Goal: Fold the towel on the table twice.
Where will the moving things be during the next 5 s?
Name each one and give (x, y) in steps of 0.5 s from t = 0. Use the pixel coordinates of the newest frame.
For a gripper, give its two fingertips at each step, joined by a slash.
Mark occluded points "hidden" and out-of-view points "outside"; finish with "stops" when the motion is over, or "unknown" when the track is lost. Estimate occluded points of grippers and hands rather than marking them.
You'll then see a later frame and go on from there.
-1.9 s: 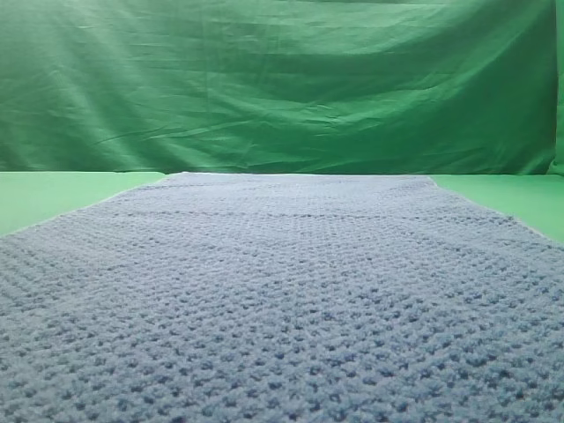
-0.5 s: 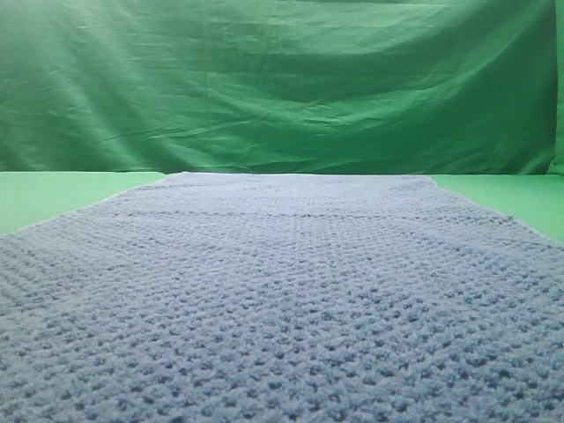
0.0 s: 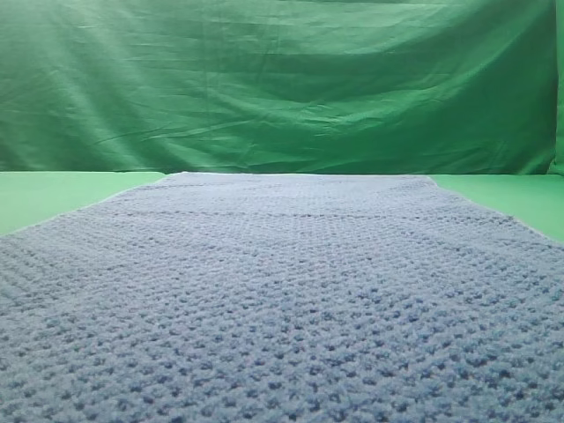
left gripper: outside outside outside outside outside outside outside (53, 179)/(75, 174) (27, 186)/(108, 172) (37, 210)/(112, 196) (41, 211)/(113, 197)
right gripper: outside outside outside outside outside outside outside (505, 181)/(533, 183) (460, 178)/(561, 186) (458, 214)/(551, 222) (461, 217)/(541, 222)

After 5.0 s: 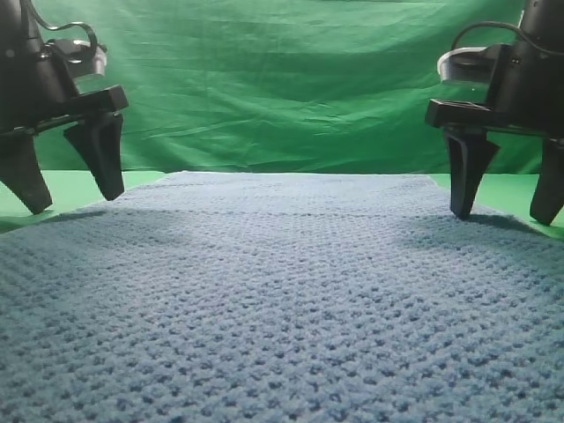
blue knitted towel: (285, 286) (284, 286) (287, 264) (294, 210) (301, 136) (288, 90) (260, 80) (248, 92) (246, 92) (233, 96) (250, 100)
left gripper: (41, 211)/(113, 197) (65, 210)/(101, 203) (88, 173)/(100, 170) (106, 82)/(117, 81) outside outside outside outside outside outside outside
right gripper: (461, 217)/(541, 222) (481, 218)/(519, 220) (486, 168)/(498, 168) (467, 42)/(477, 42) outside outside outside outside outside outside outside

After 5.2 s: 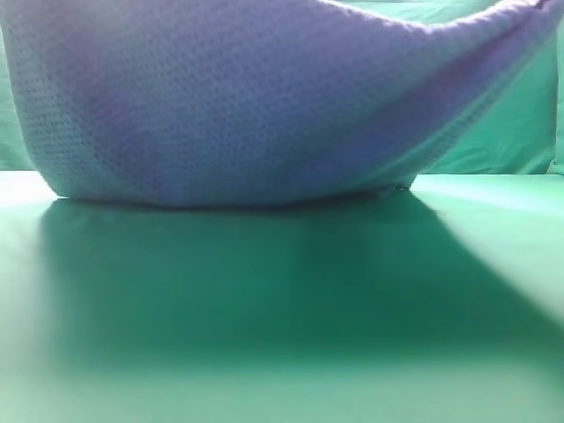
blue knitted towel: (257, 101) (247, 133) (249, 156) (274, 149) (277, 162) (283, 175) (284, 189) (284, 199) stops
left gripper: outside outside outside outside outside (67, 103)/(76, 96) (82, 136)/(90, 130) (59, 166)/(107, 149) (35, 112)/(103, 100) (21, 0)/(90, 4) outside
right gripper: outside outside outside outside (541, 78)/(548, 85) (480, 91)/(488, 96) (451, 123)/(459, 126) (427, 136)/(476, 138) (410, 108)/(494, 112) outside outside

